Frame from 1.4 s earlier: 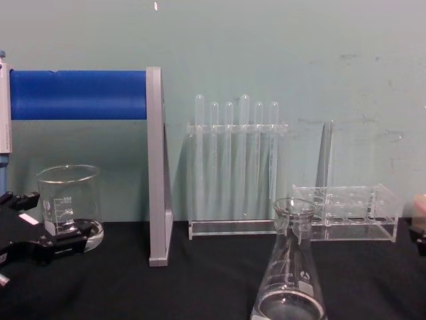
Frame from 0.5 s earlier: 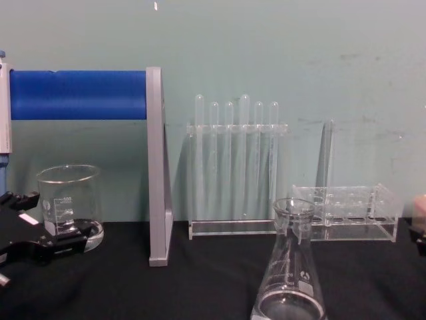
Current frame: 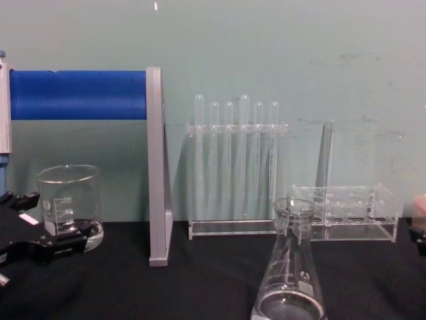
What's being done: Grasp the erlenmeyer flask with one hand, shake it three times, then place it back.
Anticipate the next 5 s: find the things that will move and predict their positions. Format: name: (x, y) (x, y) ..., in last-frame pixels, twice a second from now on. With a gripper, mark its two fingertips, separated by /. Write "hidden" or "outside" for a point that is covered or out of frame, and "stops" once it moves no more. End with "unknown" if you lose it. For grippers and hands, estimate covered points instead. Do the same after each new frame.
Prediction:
robot's right gripper: (415, 229)/outside (415, 229)/outside (415, 229)/outside (415, 230)/outside (417, 241)/outside (387, 253)/outside (339, 261)/(384, 231) (305, 249)/(349, 222) (275, 242)/(318, 216) (257, 235)/(300, 211) (257, 234)/(301, 210)

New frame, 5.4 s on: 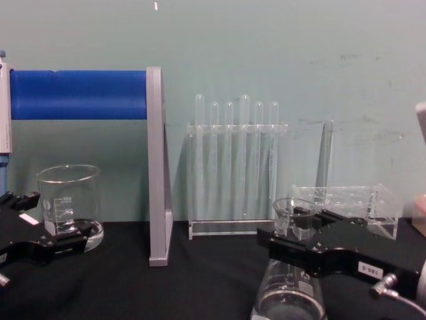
glass erlenmeyer flask: (290, 271) (290, 271) (298, 254) (305, 238) (311, 225) (305, 229) (278, 243) (239, 263) (216, 280) (269, 248) (343, 219)
robot's right gripper: (260, 231)/(296, 212) (269, 226)/(289, 216) (276, 214)/(297, 204) (287, 173)/(308, 165) (293, 165)/(314, 157) (288, 170)/(309, 162) (259, 181)/(281, 171) (199, 207)/(223, 192) (170, 224)/(194, 206) (238, 188)/(261, 176) (327, 164)/(350, 158)

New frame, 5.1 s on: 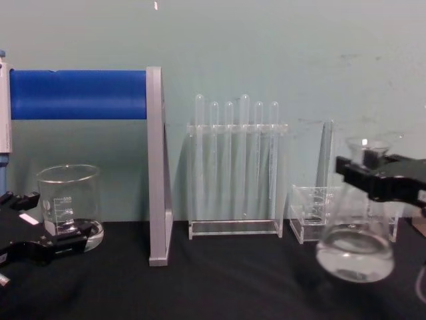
glass erlenmeyer flask: (358, 214) (375, 207) (337, 218) (301, 229) (265, 241) (266, 237) (323, 210) (367, 196) (355, 200) (307, 218) (278, 233)
robot's right gripper: (341, 161)/(364, 155) (374, 152)/(398, 147) (320, 164)/(344, 157) (249, 182)/(272, 171) (210, 187)/(233, 173) (239, 176)/(261, 165) (310, 153)/(331, 146) (358, 140)/(380, 135) (351, 142)/(372, 137) (287, 159)/(308, 152) (241, 179)/(263, 168)

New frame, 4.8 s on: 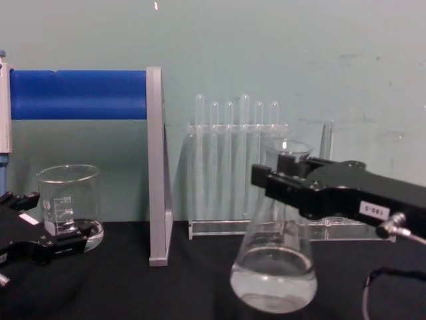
glass erlenmeyer flask: (277, 231) (281, 234) (284, 237) (317, 223) (361, 205) (359, 207) (329, 219) (318, 232) (306, 245) (301, 259) (299, 272)
robot's right gripper: (257, 169)/(278, 160) (221, 195)/(243, 182) (242, 188)/(263, 177) (300, 165)/(321, 158) (352, 151)/(374, 146) (360, 150)/(382, 145) (313, 162)/(334, 156) (285, 174)/(306, 166) (281, 184)/(303, 176) (280, 206)/(301, 197) (277, 220)/(298, 211)

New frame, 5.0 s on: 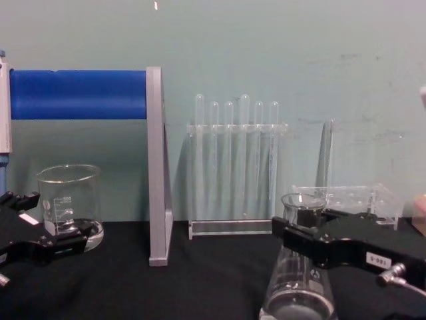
robot's right gripper: (277, 220)/(298, 211) (275, 228)/(296, 219) (274, 231)/(295, 221) (268, 237)/(300, 222) (263, 239)/(308, 218) (271, 246)/(316, 224) (313, 268)/(356, 241) (362, 249)/(408, 226) (383, 221)/outside (379, 224)/outside (380, 224)/outside

